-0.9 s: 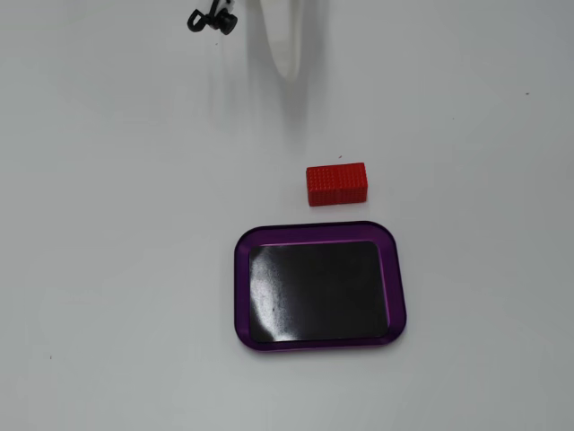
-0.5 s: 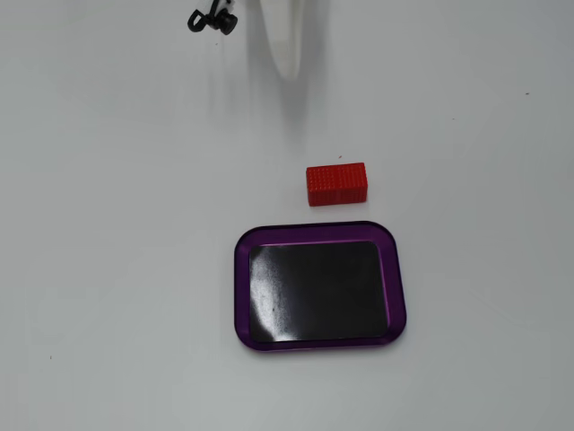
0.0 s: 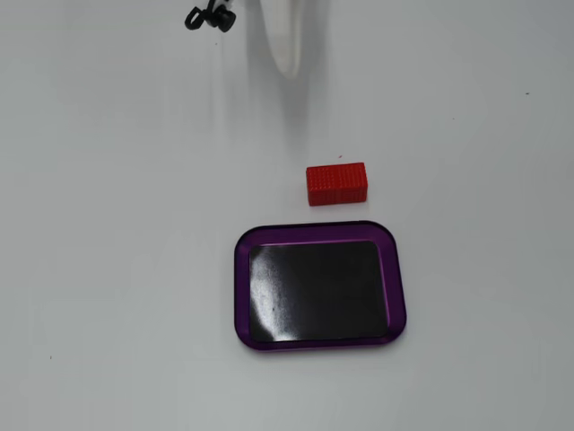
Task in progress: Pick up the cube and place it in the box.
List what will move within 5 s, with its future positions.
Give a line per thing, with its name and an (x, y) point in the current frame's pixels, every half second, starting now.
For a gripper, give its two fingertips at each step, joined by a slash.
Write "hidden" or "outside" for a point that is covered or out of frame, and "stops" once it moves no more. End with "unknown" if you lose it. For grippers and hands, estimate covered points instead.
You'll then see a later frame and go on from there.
red studded block: (337, 184) (337, 184) (337, 184) (337, 184) (337, 184) (336, 180) (340, 165) (330, 154) (285, 202) (300, 257) (298, 312)
white robot gripper: (285, 72)/(291, 75) (296, 115)/(299, 108) (324, 154)/(324, 137) (353, 179)/(350, 154) (349, 189)/(347, 164) (348, 199)/(346, 171) (352, 187)/(349, 162) (345, 174)/(342, 153) (297, 227)/(296, 198) (310, 271)/(309, 239) (304, 257)/(303, 219)

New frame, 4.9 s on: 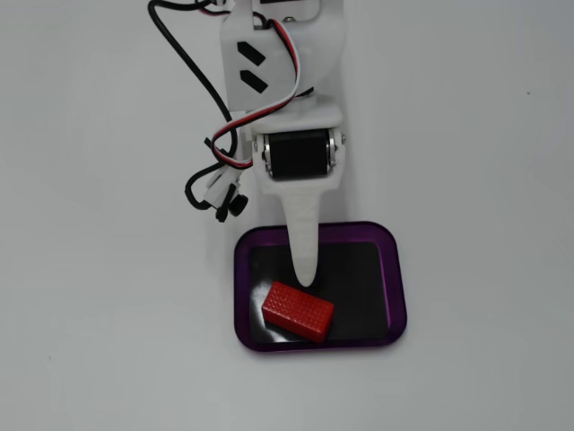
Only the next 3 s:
white robot gripper: (306, 285)/(305, 242) (296, 147)/(296, 124) (286, 9)/(288, 5) (291, 72)/(292, 84) (290, 72)/(291, 77) (282, 74)/(287, 76) (282, 74)/(287, 77)

